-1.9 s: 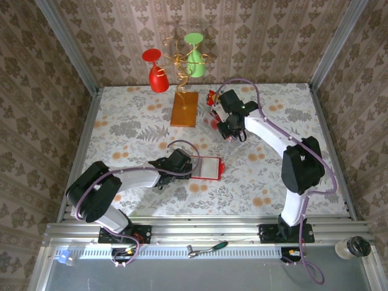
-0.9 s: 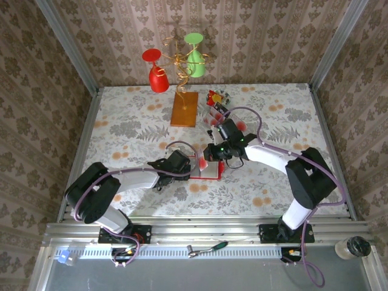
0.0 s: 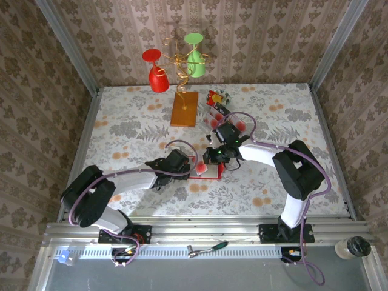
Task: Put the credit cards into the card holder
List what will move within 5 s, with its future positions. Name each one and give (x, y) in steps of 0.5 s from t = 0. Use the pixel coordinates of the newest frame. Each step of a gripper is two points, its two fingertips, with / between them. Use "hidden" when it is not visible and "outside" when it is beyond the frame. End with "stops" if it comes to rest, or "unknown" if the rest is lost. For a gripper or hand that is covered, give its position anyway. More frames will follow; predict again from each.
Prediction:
red and white credit card: (201, 168) (201, 168) (201, 168) (201, 168) (204, 166) (209, 162) (206, 159) stops
robot's right gripper: (204, 161)/(204, 161) (204, 161)/(204, 161) (204, 162)/(204, 162) (204, 162)/(204, 162) (207, 156)/(207, 156) (213, 160)/(213, 160) (211, 157)/(212, 157) stops

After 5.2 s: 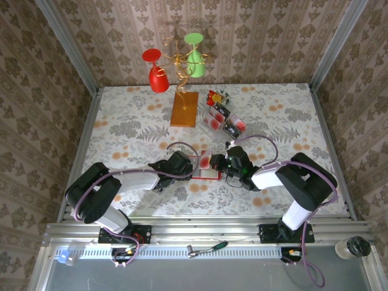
red and white credit card: (206, 159) (205, 162) (205, 164) (204, 167) (204, 167) (201, 168) (199, 168) (198, 168) (196, 168) stops
robot's left gripper: (167, 167)/(187, 168) (167, 167)/(187, 168) (167, 167)/(187, 168) (167, 167)/(187, 168) (167, 167)/(187, 168) (167, 167)/(187, 168) (166, 167)/(186, 169) (166, 167)/(186, 169) (166, 167)/(186, 169) (159, 168)/(179, 168) (159, 169)/(179, 170)
robot's right gripper: (210, 159)/(210, 159) (210, 162)/(210, 162) (210, 165)/(210, 166) (210, 167)/(210, 167) (210, 168)/(211, 168) (208, 168)/(209, 168) (200, 165)/(206, 166) (206, 162)/(206, 162) (200, 166)/(200, 166) stops

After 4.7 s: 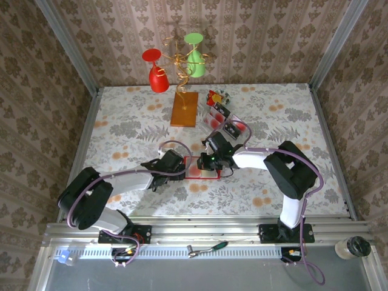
robot's left gripper: (159, 168)/(180, 169) (159, 169)/(179, 170) (159, 169)/(179, 170) (159, 169)/(179, 170) (159, 169)/(179, 170) (159, 169)/(179, 170) (158, 169)/(179, 169) (156, 161)/(177, 160) (169, 155)/(190, 156) (178, 157)/(197, 156) (180, 158)/(199, 158)
robot's right gripper: (198, 166)/(198, 166) (199, 166)/(200, 166) (196, 168)/(196, 168) (197, 164)/(198, 164) (196, 160)/(197, 160) (193, 164)/(194, 164) (189, 155)/(193, 155) (206, 152)/(219, 153) (217, 165)/(226, 164) (225, 165)/(225, 165) (225, 165)/(225, 165)

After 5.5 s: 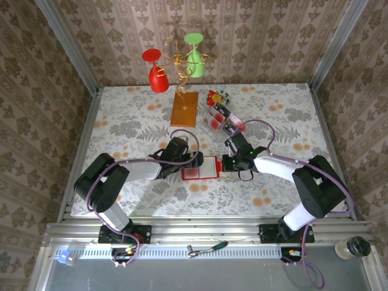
robot's left gripper: (181, 158)/(200, 157) (187, 151)/(205, 151) (201, 154)/(218, 152) (202, 158)/(217, 155) (199, 157)/(215, 154) (178, 146)/(194, 140) (155, 150)/(172, 141) (167, 154)/(186, 152) (174, 159)/(193, 162) (176, 160)/(195, 164) (177, 160)/(197, 164)
robot's right gripper: (224, 165)/(224, 165) (223, 165)/(223, 165) (222, 166)/(222, 166) (225, 162)/(232, 163) (230, 158)/(237, 159) (203, 160)/(208, 159) (187, 164)/(190, 163) (205, 170)/(209, 170) (207, 172)/(211, 171) (207, 172)/(211, 171) (212, 163)/(216, 163)

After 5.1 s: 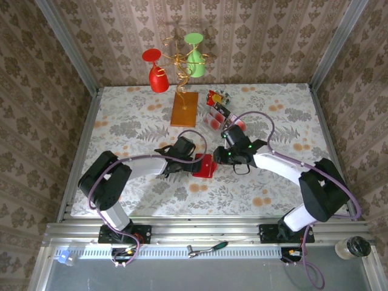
robot's right gripper: (215, 158)/(220, 158) (216, 162)/(224, 162) (218, 164)/(222, 164) (219, 165)/(223, 165) (220, 164)/(223, 164) (220, 164)/(220, 164) (214, 164)/(214, 164) (212, 165)/(213, 165) stops

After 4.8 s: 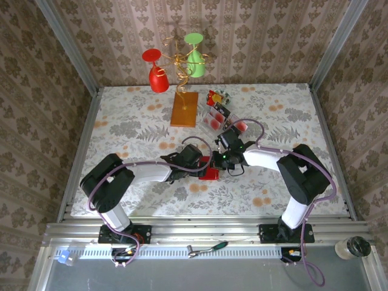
robot's left gripper: (182, 164)/(202, 167) (182, 164)/(202, 167) (182, 164)/(202, 167) (181, 164)/(201, 168) (181, 164)/(201, 168) (181, 165)/(201, 168) (180, 162)/(200, 165) (152, 140)/(174, 139) (108, 147)/(132, 142) (103, 148)/(125, 143) (113, 140)/(134, 138)
robot's right gripper: (211, 166)/(212, 166) (213, 167)/(213, 167) (213, 167)/(214, 167) (212, 167)/(213, 167) (211, 165)/(212, 166) (210, 164)/(216, 165) (229, 159)/(241, 163) (243, 154)/(262, 160) (269, 140)/(291, 150) (273, 131)/(295, 139) (265, 137)/(287, 139)

